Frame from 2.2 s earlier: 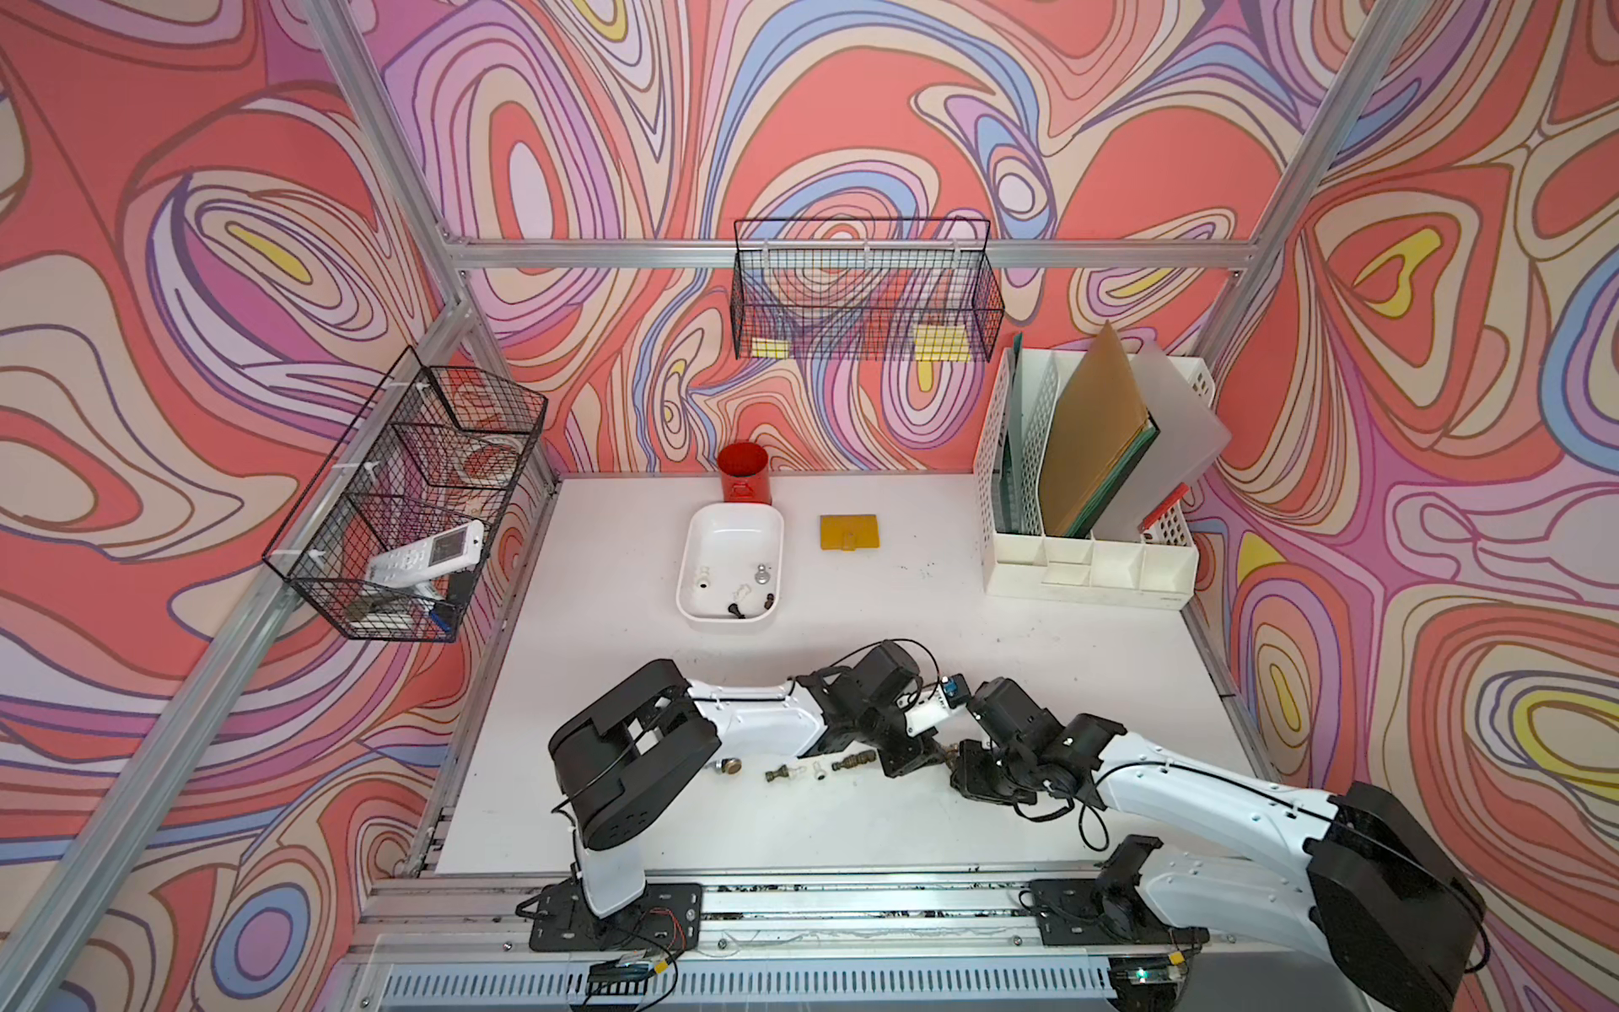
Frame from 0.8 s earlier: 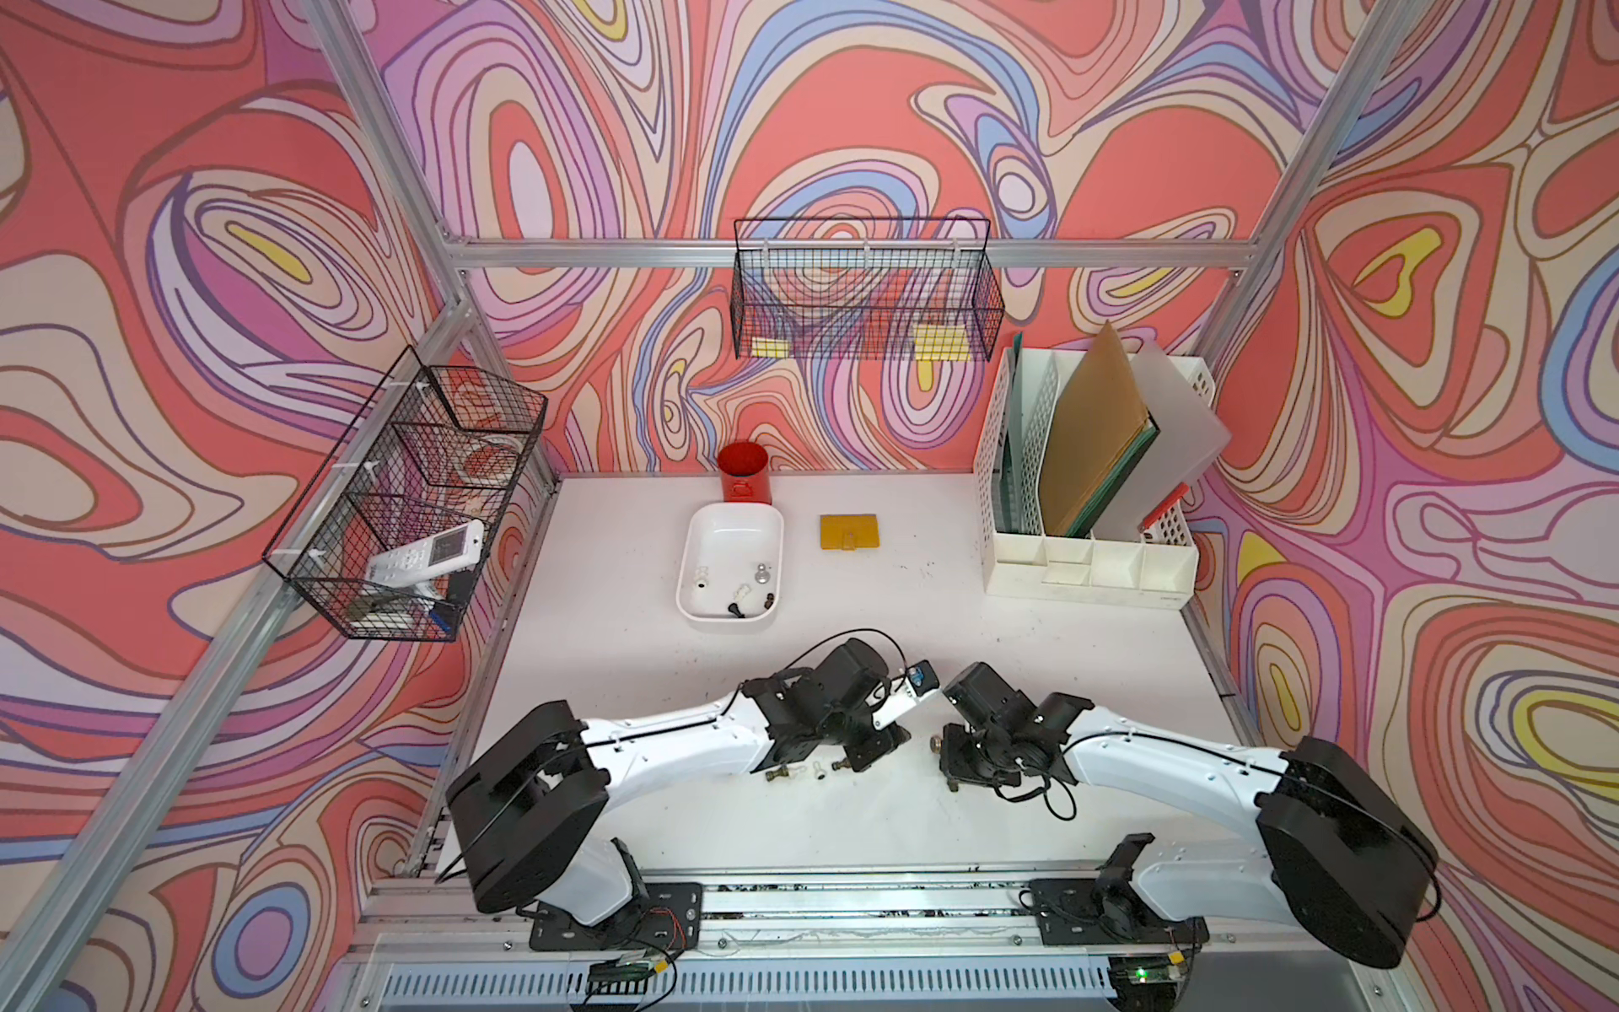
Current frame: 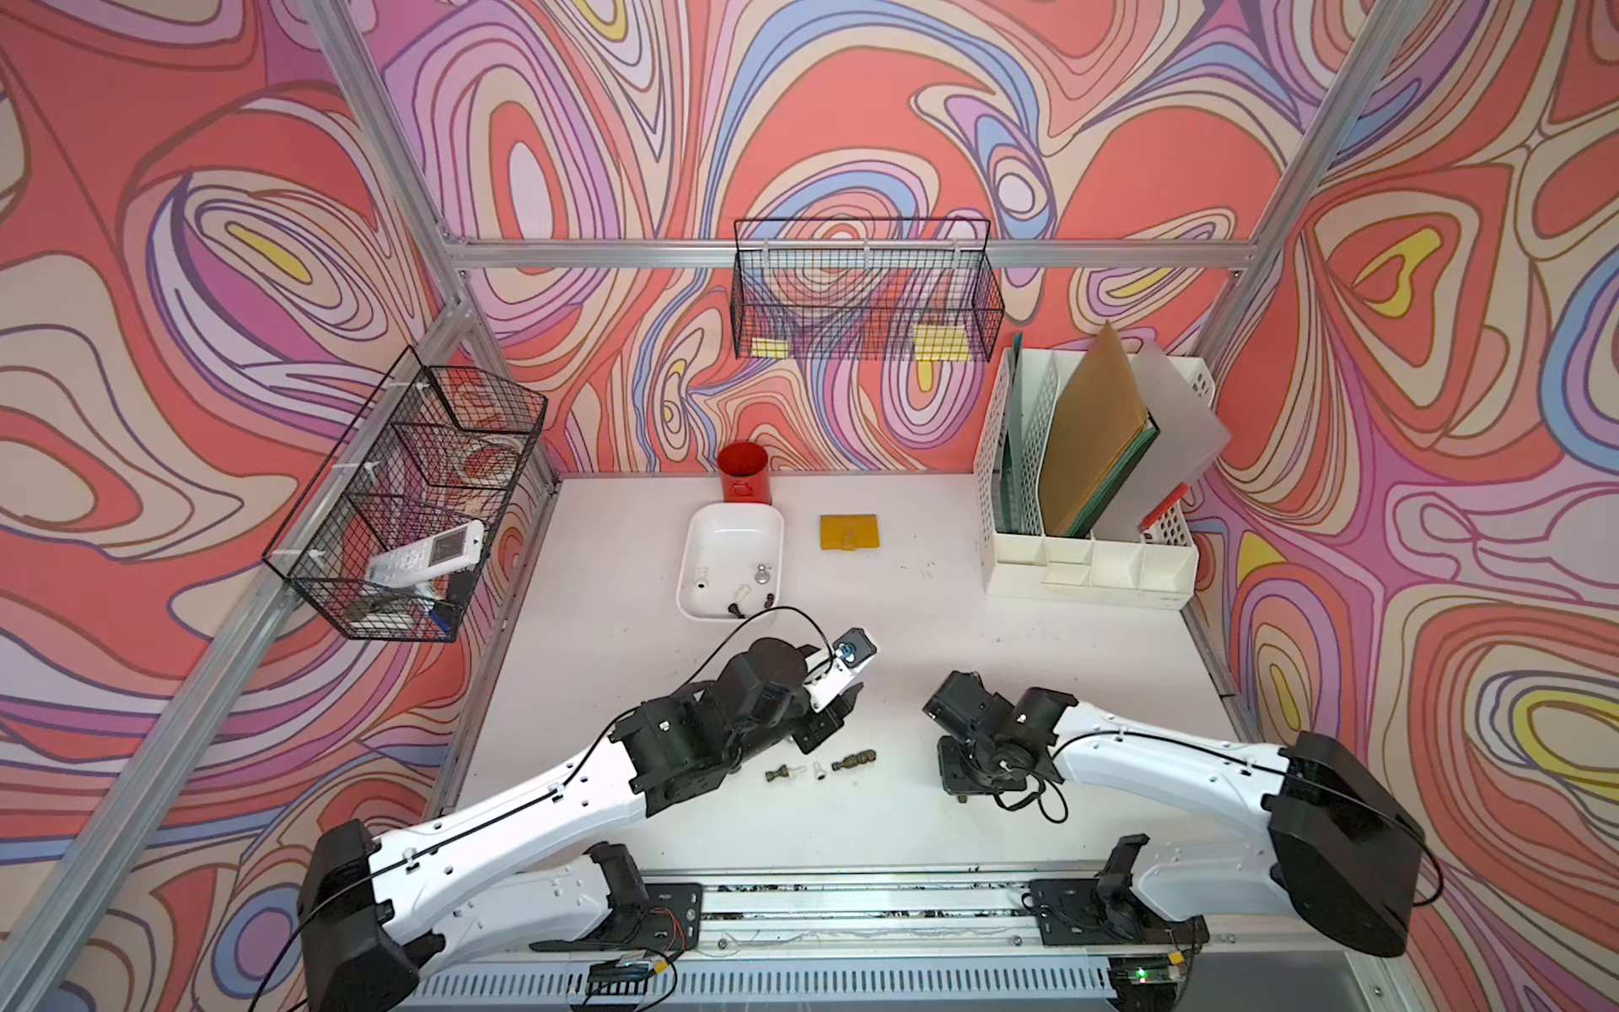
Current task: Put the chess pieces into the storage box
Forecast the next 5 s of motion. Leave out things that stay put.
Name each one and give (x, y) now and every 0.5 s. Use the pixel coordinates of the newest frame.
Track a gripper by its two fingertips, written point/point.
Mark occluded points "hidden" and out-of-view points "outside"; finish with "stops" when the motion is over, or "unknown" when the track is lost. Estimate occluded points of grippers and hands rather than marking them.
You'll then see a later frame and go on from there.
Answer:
dark chess piece: hidden (921, 746) (895, 739) (884, 736) (883, 736) (880, 741) (888, 741) hidden hidden hidden hidden
robot's left gripper: (842, 660)/(860, 687) (825, 653)/(844, 679) (802, 635)/(829, 656) (832, 640)/(855, 653) (811, 647)/(836, 659) (793, 650)/(819, 664) (790, 652)/(816, 666) (762, 637)/(790, 650) (707, 638)/(741, 650) (767, 675)/(793, 692) (785, 648)/(804, 664)
robot's right gripper: (957, 776)/(964, 776) (958, 754)/(961, 754) (931, 718)/(943, 718) (940, 727)/(961, 728) (890, 722)/(912, 722) (870, 725)/(890, 724) (882, 735)/(891, 734) (831, 659)/(835, 658) (791, 633)/(810, 628) (840, 642)/(859, 639) (864, 647)/(882, 645)

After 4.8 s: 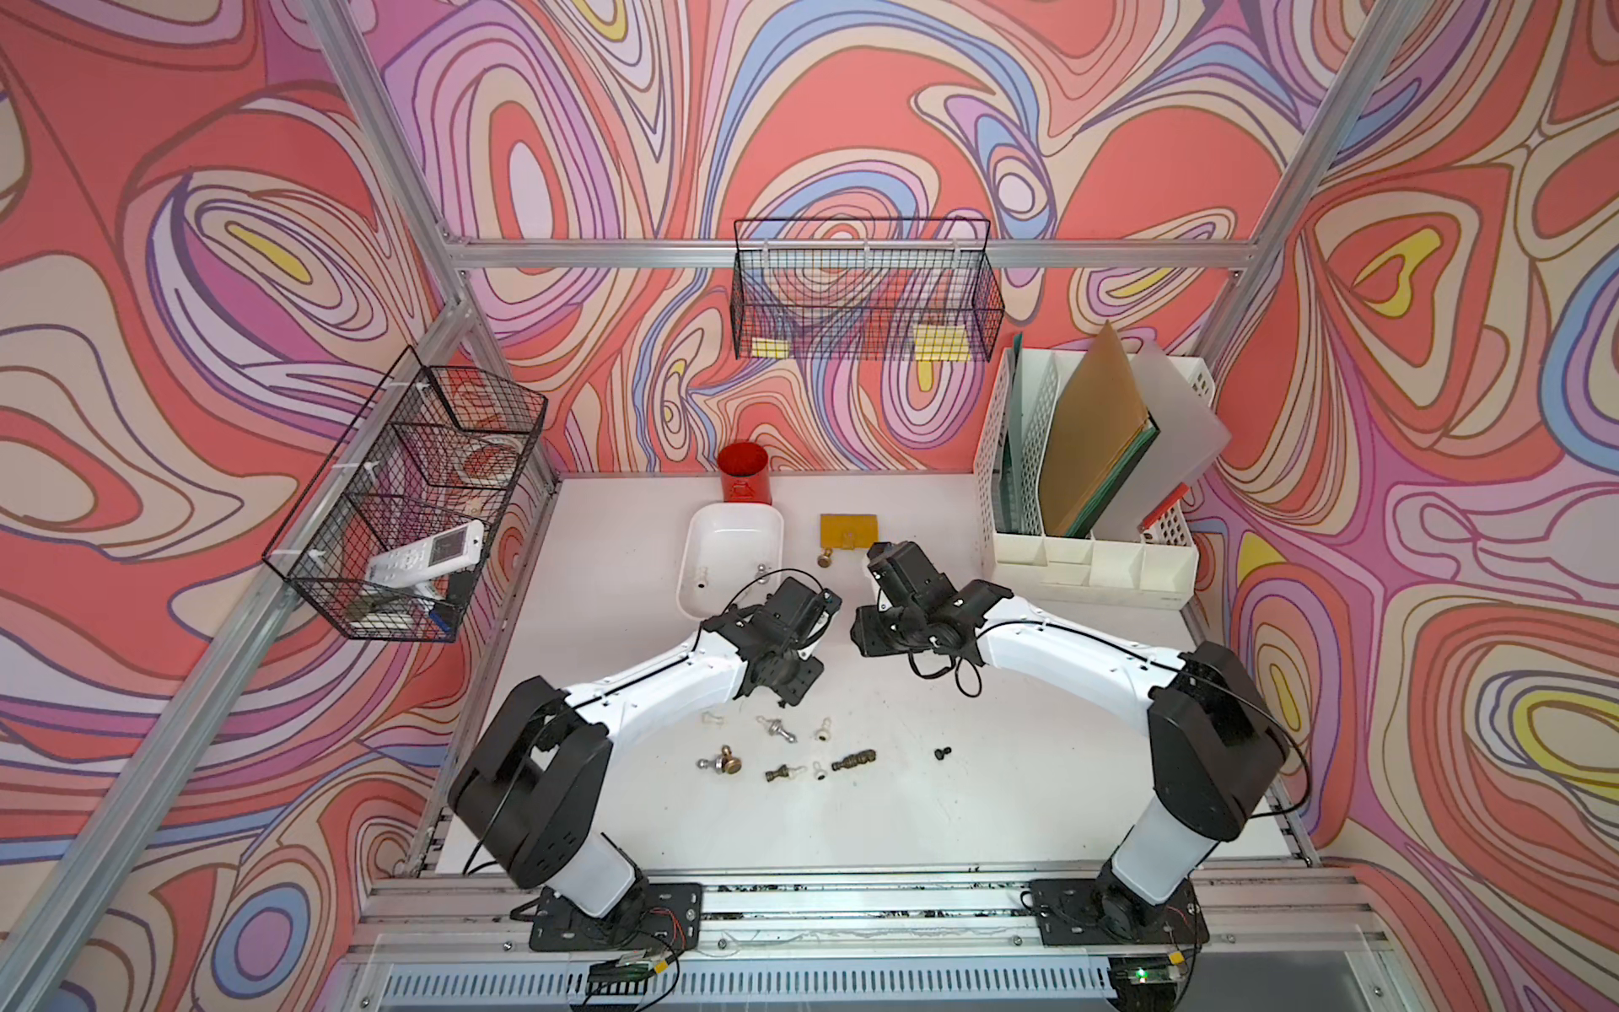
robot's left gripper: (784, 658)/(806, 676) (790, 646)/(806, 661) (787, 658)/(800, 671) (783, 671)/(793, 680) (798, 635)/(804, 640) (742, 562)/(749, 565) (728, 553)/(749, 561) (709, 536)/(735, 546) (702, 540)/(729, 552) stops
robot's right gripper: (853, 634)/(871, 632) (869, 646)/(886, 645) (869, 643)/(886, 642) (868, 642)/(885, 642) (882, 602)/(899, 602) (847, 547)/(864, 548) (827, 546)/(845, 547) (816, 555)/(836, 555) (823, 562)/(837, 561) (833, 577)/(844, 577) (792, 548)/(804, 547)

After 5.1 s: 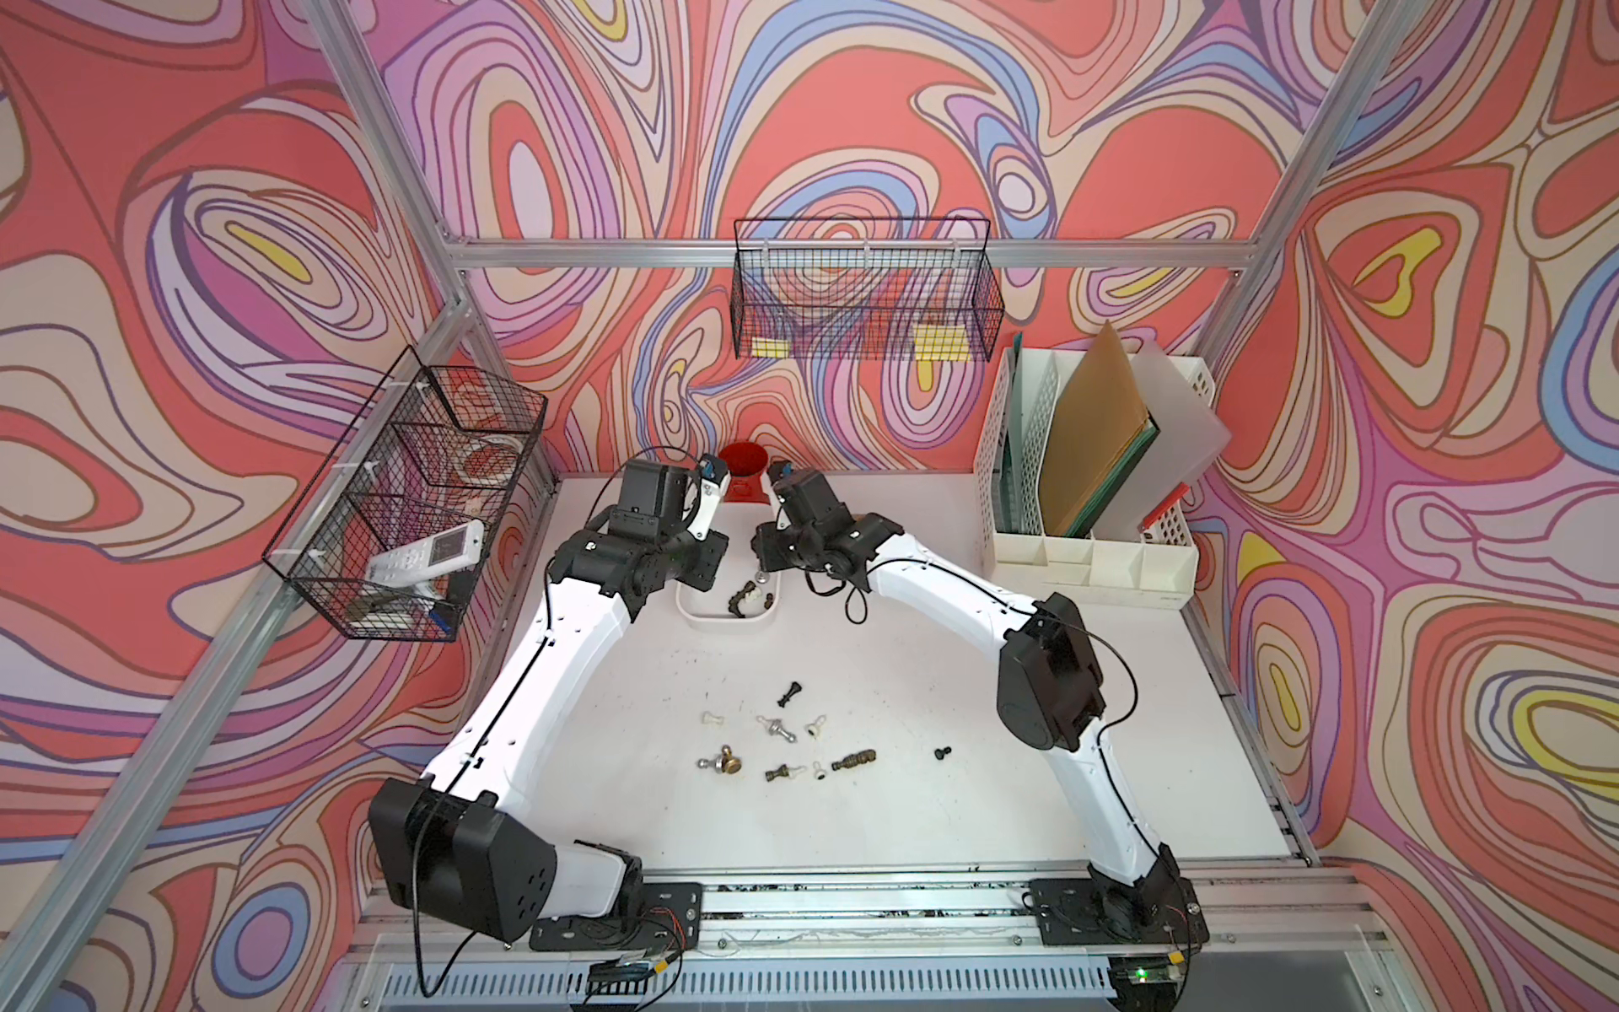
robot's left gripper: (693, 538)/(721, 549) (683, 537)/(711, 548) (680, 536)/(708, 547) (750, 566)/(774, 582) (810, 744)/(825, 769) (833, 751)/(845, 771) (835, 762)/(845, 779) (841, 766)/(845, 773) (847, 748)/(850, 754) stops
robot's right gripper: (755, 543)/(767, 541) (723, 566)/(734, 561) (718, 552)/(735, 544) (814, 523)/(834, 519) (916, 622)/(932, 619) (910, 650)/(924, 647) (917, 642)/(931, 639) (918, 648)/(932, 646) (904, 683)/(919, 684) (880, 705)/(893, 713) (871, 714)/(882, 724)

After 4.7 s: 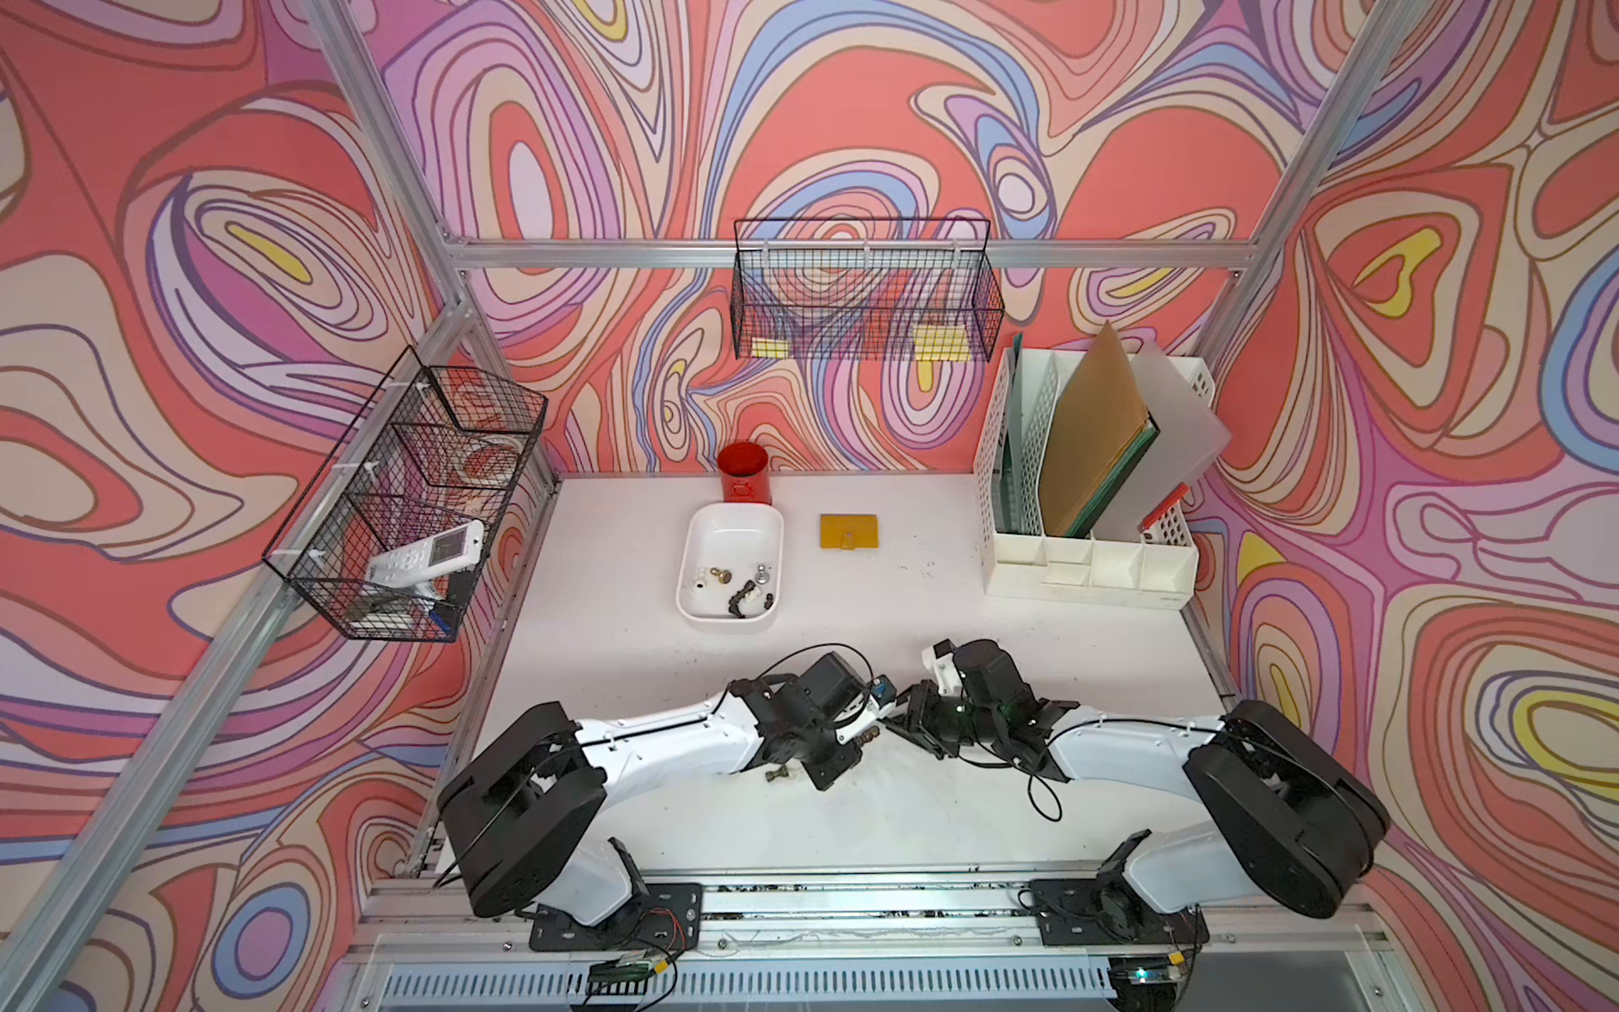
robot's left gripper: (846, 751)/(850, 757) (844, 753)/(848, 759) (845, 754)/(849, 759) (843, 748)/(847, 754) (841, 716)/(845, 722) (815, 649)/(819, 654) (762, 562)/(767, 565) (738, 550)/(754, 559) (732, 540)/(753, 550) (726, 572)/(749, 581) (722, 561)/(746, 572)
robot's right gripper: (875, 714)/(886, 724) (870, 719)/(881, 730) (862, 727)/(869, 734) (864, 728)/(867, 731) (869, 715)/(880, 720) (873, 697)/(887, 702) (880, 686)/(895, 690) (883, 690)/(900, 693) (861, 711)/(882, 709) (857, 730)/(879, 725) (862, 726)/(872, 724)

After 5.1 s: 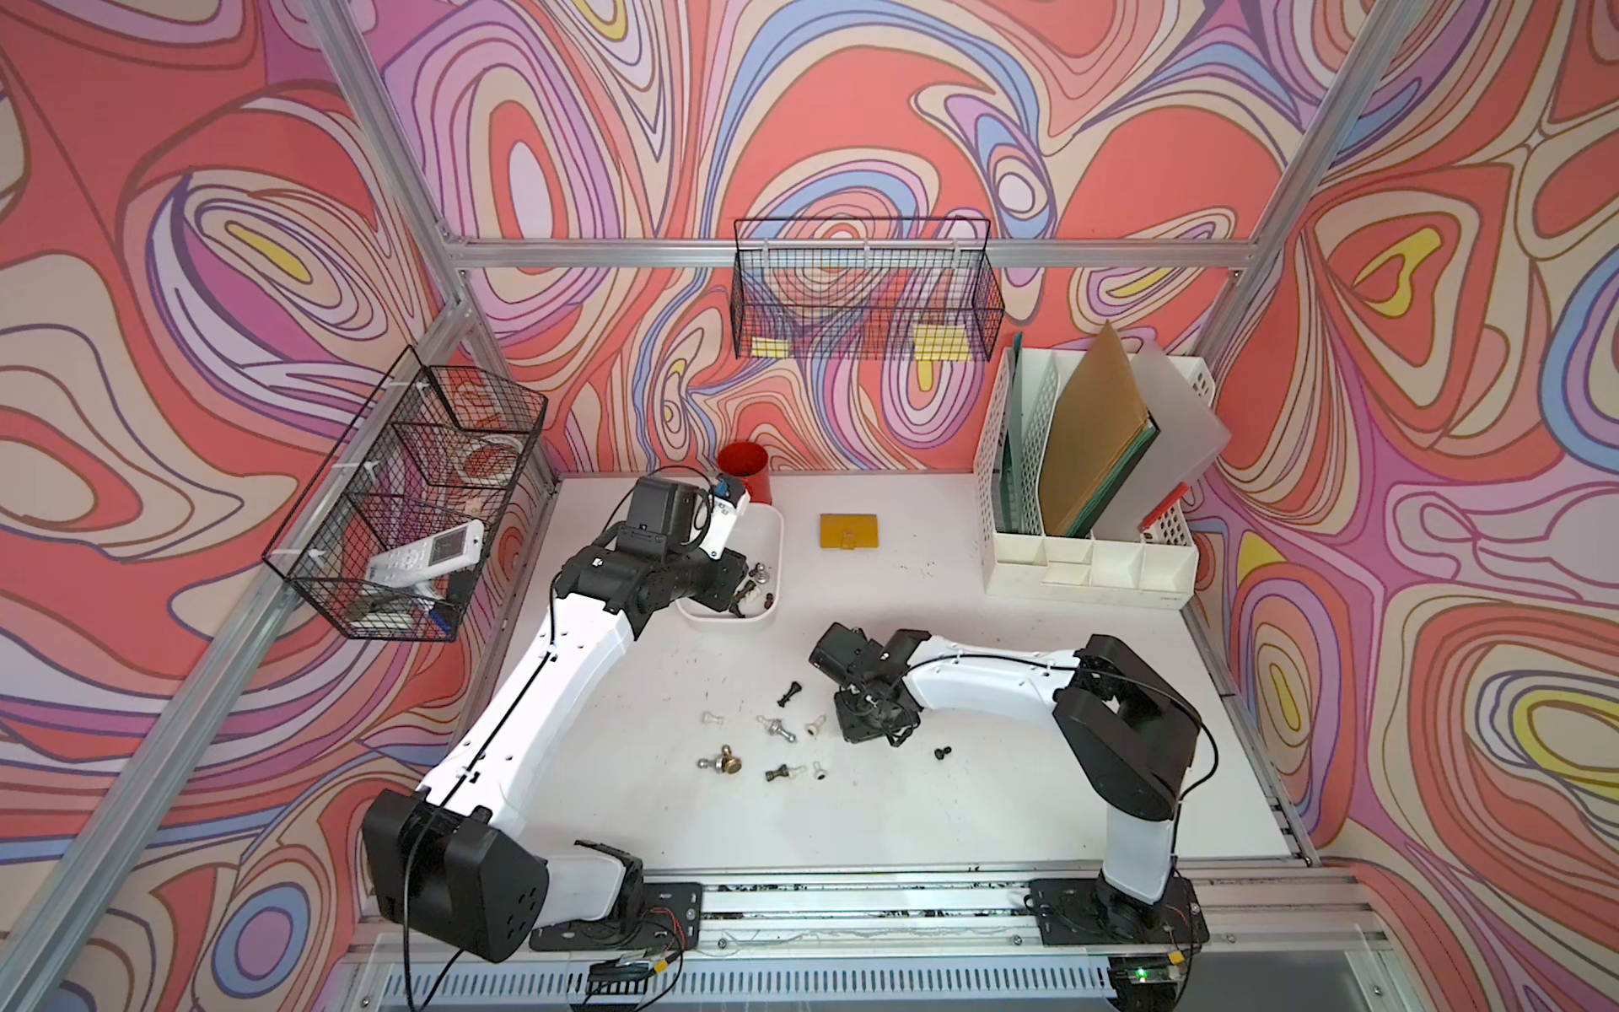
robot's left gripper: (722, 560)/(746, 571) (715, 558)/(739, 569) (686, 550)/(712, 559) (681, 552)/(707, 557) (694, 559)/(718, 564) (844, 670)/(861, 692) (898, 753)/(910, 776) (910, 760)/(921, 782) (924, 753)/(935, 776) (942, 744)/(953, 766) (925, 743)/(931, 757)
robot's right gripper: (862, 726)/(870, 724) (791, 631)/(799, 628) (739, 555)/(746, 553) (727, 543)/(740, 537) (744, 515)/(759, 511) (936, 557)/(954, 557) (998, 561)/(1018, 562) (1016, 563)/(1038, 565) (1021, 558)/(1043, 561) (1073, 547)/(1098, 553) (1077, 552)/(1102, 557)

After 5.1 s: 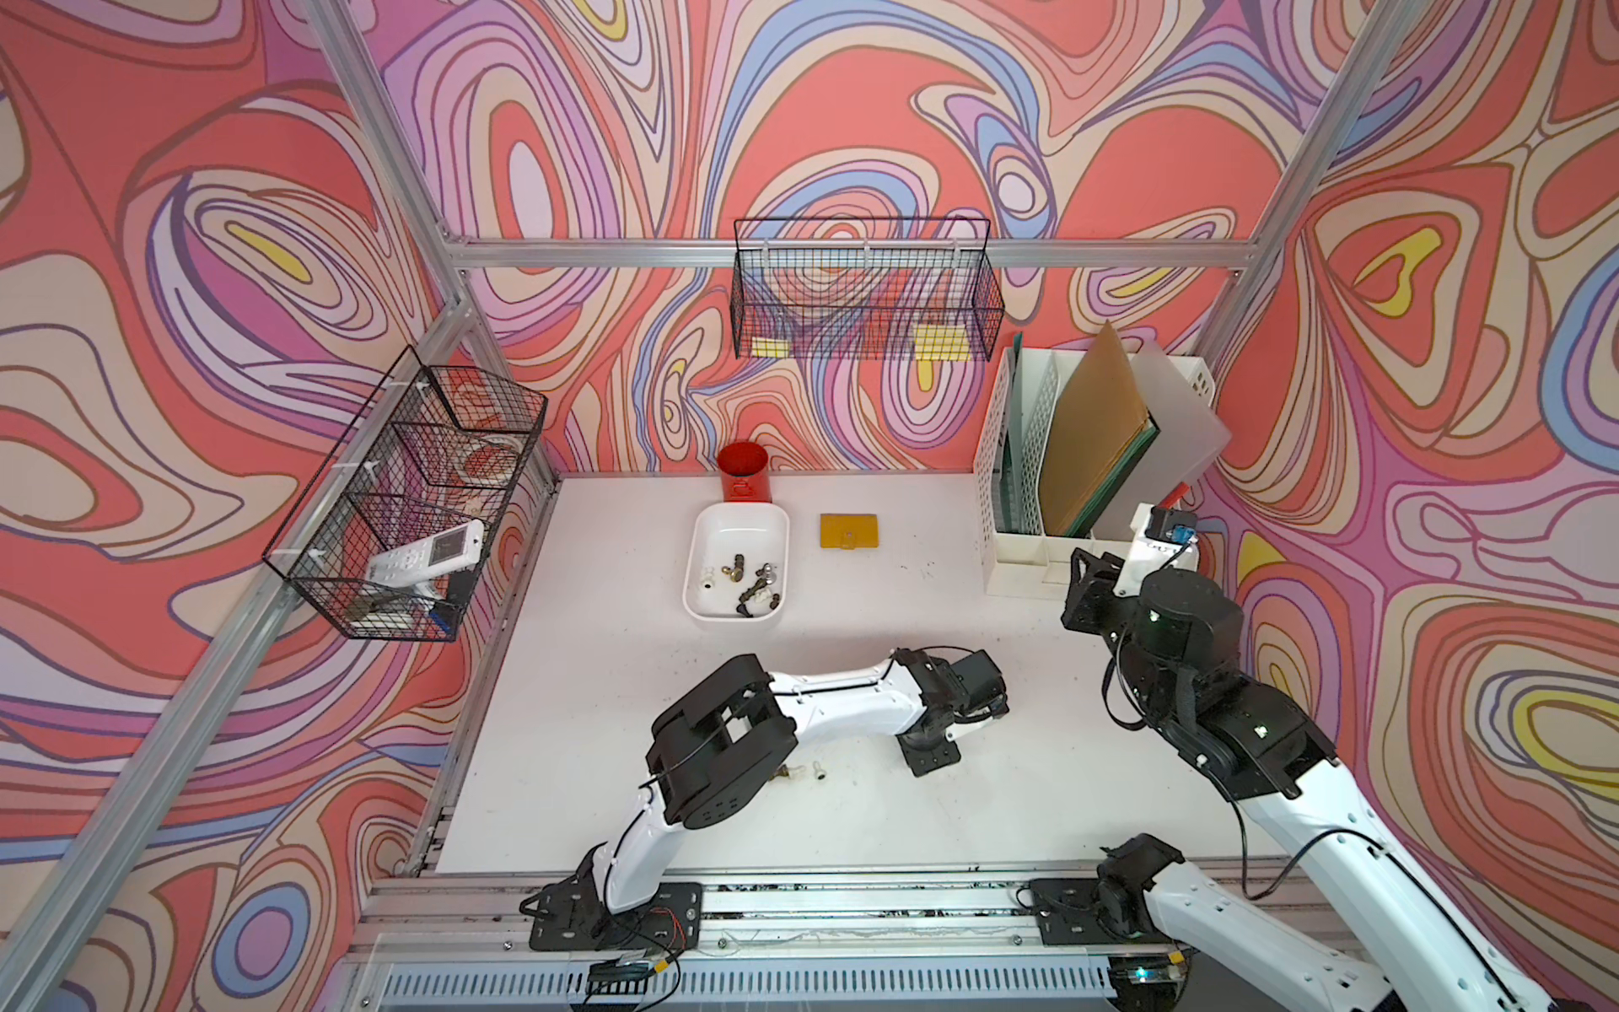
robot's left gripper: (922, 742)/(927, 756) (912, 748)/(913, 752) (923, 687)/(925, 690) (832, 572)/(835, 574) (927, 678)/(937, 699) (957, 742)/(980, 763) (951, 758)/(976, 774) (974, 738)/(999, 756) (977, 729)/(997, 751) (977, 725)/(986, 736) (971, 716)/(977, 724)

